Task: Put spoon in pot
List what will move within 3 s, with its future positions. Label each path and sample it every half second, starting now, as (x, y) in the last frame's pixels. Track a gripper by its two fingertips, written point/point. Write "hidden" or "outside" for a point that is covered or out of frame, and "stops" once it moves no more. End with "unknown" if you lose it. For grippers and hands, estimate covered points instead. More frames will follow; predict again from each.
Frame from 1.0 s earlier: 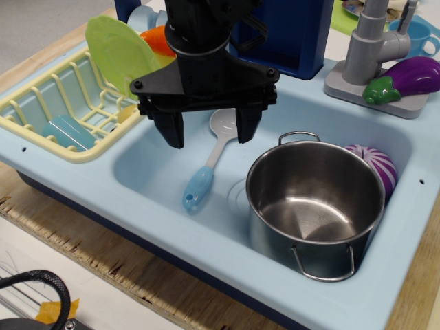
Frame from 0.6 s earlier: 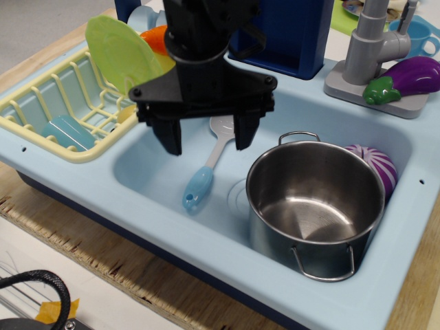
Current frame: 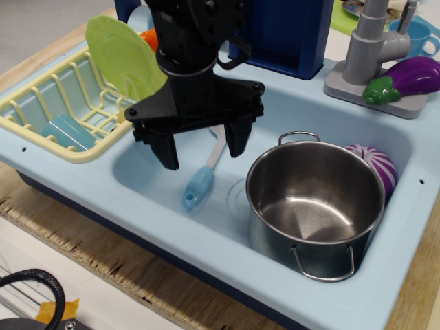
grey spoon with blue handle: (212, 157) (212, 157) (212, 157) (212, 163) (196, 180) (209, 129) (223, 78)
black robot gripper: (173, 168)/(236, 156) (172, 185)/(232, 172) (174, 203)/(231, 192) (193, 190)/(225, 185) (183, 207)/(210, 204) (196, 159)/(227, 155) (210, 111)/(243, 105)

